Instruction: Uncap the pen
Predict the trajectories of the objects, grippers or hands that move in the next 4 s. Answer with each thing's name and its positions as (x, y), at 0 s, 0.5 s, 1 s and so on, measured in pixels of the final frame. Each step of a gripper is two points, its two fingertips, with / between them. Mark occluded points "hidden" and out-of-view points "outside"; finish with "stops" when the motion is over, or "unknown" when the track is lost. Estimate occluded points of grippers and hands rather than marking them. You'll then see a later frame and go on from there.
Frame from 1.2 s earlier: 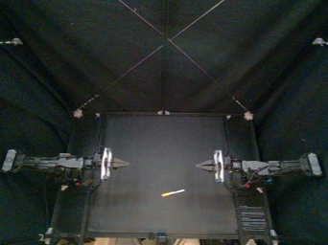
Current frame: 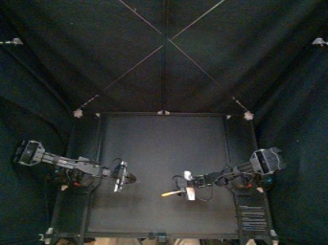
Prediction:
white pen body: (176, 192) (176, 192) (176, 193) (169, 180) (162, 168) (160, 166) stops
yellow pen cap: (166, 194) (166, 194) (166, 194) (159, 180) (151, 167) (149, 165) (148, 164) (146, 163) (141, 163)
robot's left gripper: (137, 181)/(136, 184) (138, 178)/(136, 188) (139, 177)/(137, 186) (143, 163)/(143, 172) (146, 162)/(146, 174) (146, 159)/(147, 170) (146, 160)/(147, 168) (146, 162)/(146, 166) (139, 162)/(140, 165)
robot's right gripper: (180, 200)/(179, 188) (185, 201)/(183, 190) (185, 199)/(184, 194) (176, 183)/(176, 179) (168, 172)/(168, 168) (166, 172)/(166, 168) (165, 172)/(166, 168) (166, 172)/(166, 168) (169, 172)/(169, 168)

